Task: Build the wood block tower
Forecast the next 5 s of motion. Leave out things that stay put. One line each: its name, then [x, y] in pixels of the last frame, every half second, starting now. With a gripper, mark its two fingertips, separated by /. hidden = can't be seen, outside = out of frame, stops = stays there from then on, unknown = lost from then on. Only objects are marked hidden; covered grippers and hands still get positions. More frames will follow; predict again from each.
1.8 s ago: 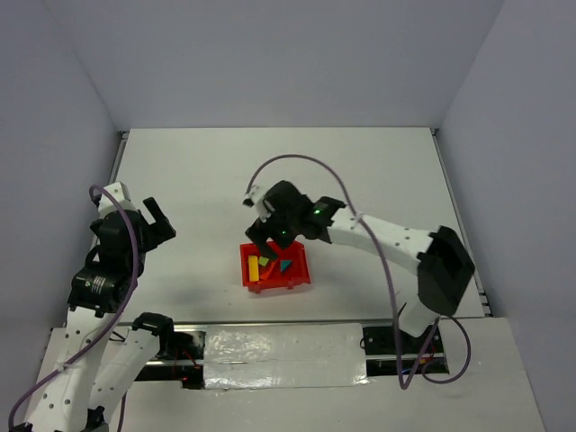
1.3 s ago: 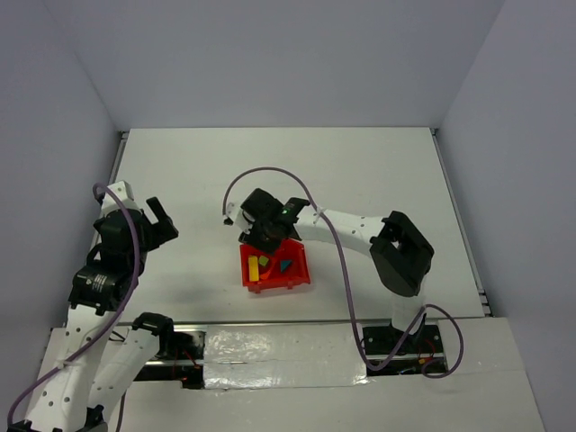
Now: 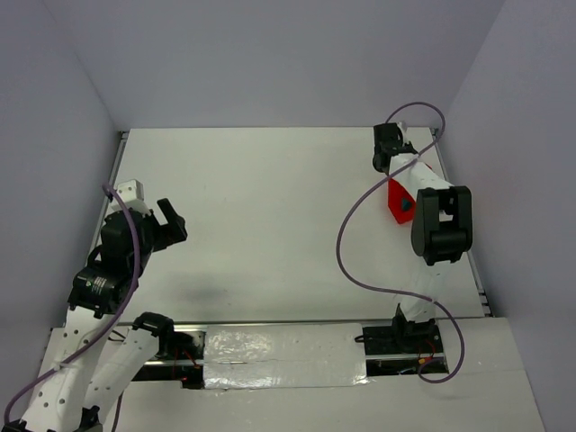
red plastic bin: [410, 192] [401, 188] [396, 188] [394, 191] [394, 189] [390, 191] [388, 194] [398, 174] [397, 164] [390, 159] [386, 157]
long yellow block: hidden hidden hidden hidden [371, 179] [358, 184] stops
green cube: hidden hidden hidden hidden hidden hidden [350, 195] [338, 201] stops
green cube: hidden hidden hidden hidden hidden hidden [357, 188] [344, 191] stops
teal triangular block: [406, 205] hidden hidden [393, 204] [393, 204] hidden [365, 220] [358, 221] stops
robot's left gripper: [150, 227]/[182, 218] [151, 227]/[184, 219] [154, 227]/[187, 220] [160, 227]/[193, 221] [162, 226]/[194, 221] [162, 226]/[194, 221] [162, 226]/[194, 221] [161, 226]/[194, 221] [164, 226]/[197, 221] [168, 227]/[200, 223] [170, 227]/[201, 223]
robot's right gripper: [422, 175]/[424, 174] [392, 174]/[395, 172] [367, 183]/[393, 172] [387, 162]/[414, 169] [380, 170]/[407, 177] [379, 174]/[405, 177] [375, 183]/[401, 181] [384, 171]/[411, 173] [392, 142]/[412, 155] [392, 144]/[410, 156] [386, 141]/[399, 157]

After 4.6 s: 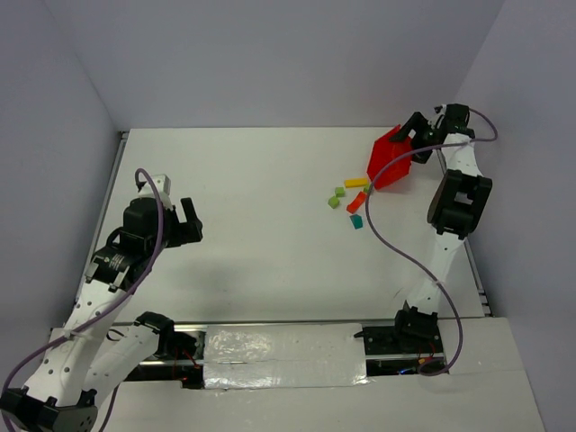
red plastic bin: [389, 158] [388, 159] [393, 161] [392, 161] [402, 161] [413, 160] stops
robot's left gripper: [168, 227]/[200, 223] [170, 227]/[202, 223] [172, 226]/[203, 223] [172, 226]/[203, 223] [174, 227]/[205, 224] [224, 217]/[256, 217] [313, 192]/[339, 190] [325, 197]/[348, 197] [323, 201]/[334, 200] [280, 211]/[292, 213] [242, 214]/[253, 211]
robot's right gripper: [388, 141]/[402, 156] [388, 145]/[404, 160] [396, 112]/[423, 123] [372, 148]/[391, 152] [391, 159]/[394, 159] [379, 151]/[407, 158] [377, 199]/[397, 214] [377, 204]/[399, 216] [371, 208]/[393, 218] [367, 210]/[389, 220] [338, 209]/[359, 218]

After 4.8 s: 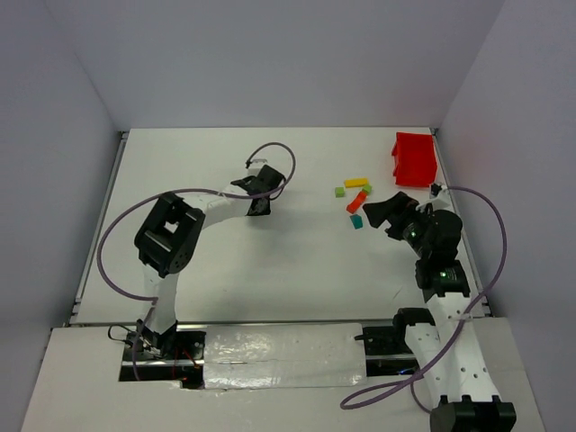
green cube: [339, 192] hidden hidden hidden [339, 192] [335, 194] [317, 202] [283, 210] [264, 214] [262, 214] [258, 213]
robot's left gripper: [248, 210]/[259, 210] [242, 216]/[253, 211] [241, 219]/[257, 207] [232, 228]/[255, 213] [211, 228]/[238, 214] [194, 225]/[225, 216] [169, 220]/[204, 214] [157, 226]/[192, 220] stops
robot's right gripper: [365, 205]/[385, 214] [318, 208]/[341, 214] [316, 197]/[342, 201] [318, 191]/[342, 192] [325, 191]/[346, 191] [333, 189]/[341, 190] [314, 198]/[321, 198] [268, 205]/[275, 205] [261, 209]/[271, 209] [257, 209]/[267, 210] [254, 208]/[262, 209]

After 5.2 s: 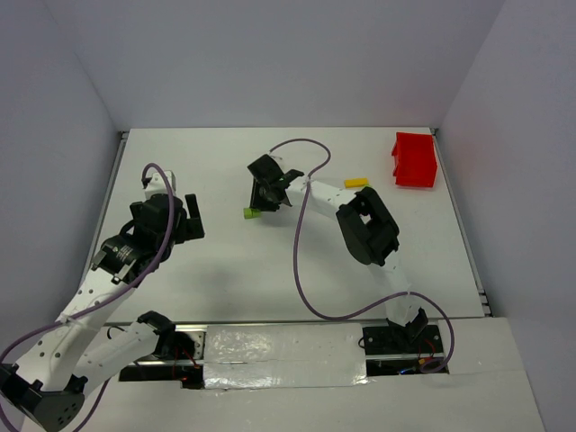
robot's right gripper: [253, 207]/[261, 209] [251, 208]/[263, 210] [246, 208]/[268, 212] [236, 200]/[264, 201] [236, 208]/[263, 205] [237, 208]/[264, 205] [243, 210]/[260, 207] [244, 211]/[261, 208] [244, 215]/[271, 210] [368, 162]/[387, 170] [365, 174]/[382, 180]

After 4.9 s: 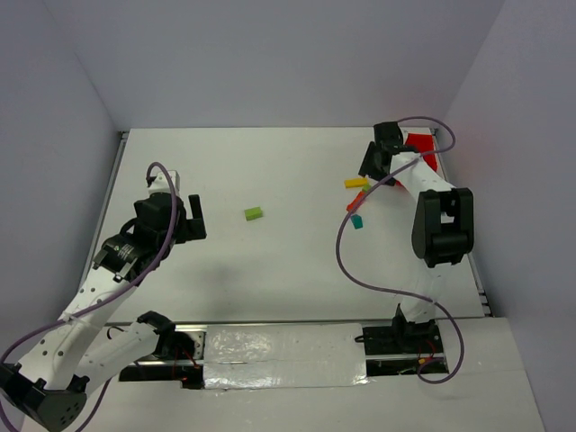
green cube: [367, 189] [367, 189] [366, 189] [349, 186] [286, 198] [275, 207] [271, 210] [271, 211] [272, 211] [270, 211] [266, 211]
robot's right gripper: [366, 176]/[384, 182] [364, 180]/[379, 185] [363, 187]/[374, 191] [349, 183]/[356, 184] [284, 197]/[291, 195] [271, 205]/[279, 203] [265, 209]/[275, 207] [265, 209]/[276, 207] [268, 206]/[279, 205] [264, 206]/[274, 206] [261, 206]/[272, 207]

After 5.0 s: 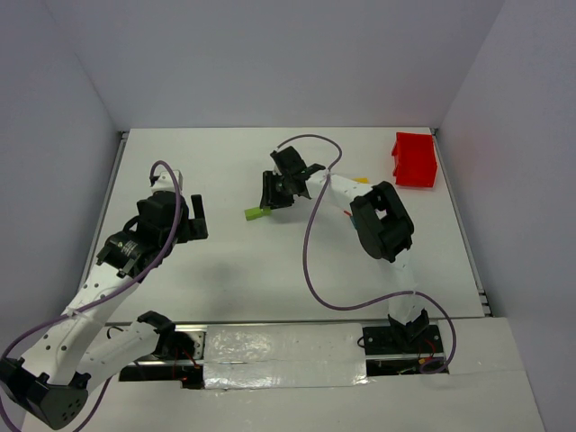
robot's right gripper: [262, 206]/[272, 207] [262, 206]/[272, 207] [260, 204]/[270, 204] [260, 206]/[269, 206] [261, 205]/[272, 206] [311, 166]/[337, 168] [339, 179]/[364, 177] [345, 177]/[370, 176] [352, 172]/[378, 173] [351, 175]/[377, 178] [349, 181]/[371, 183]

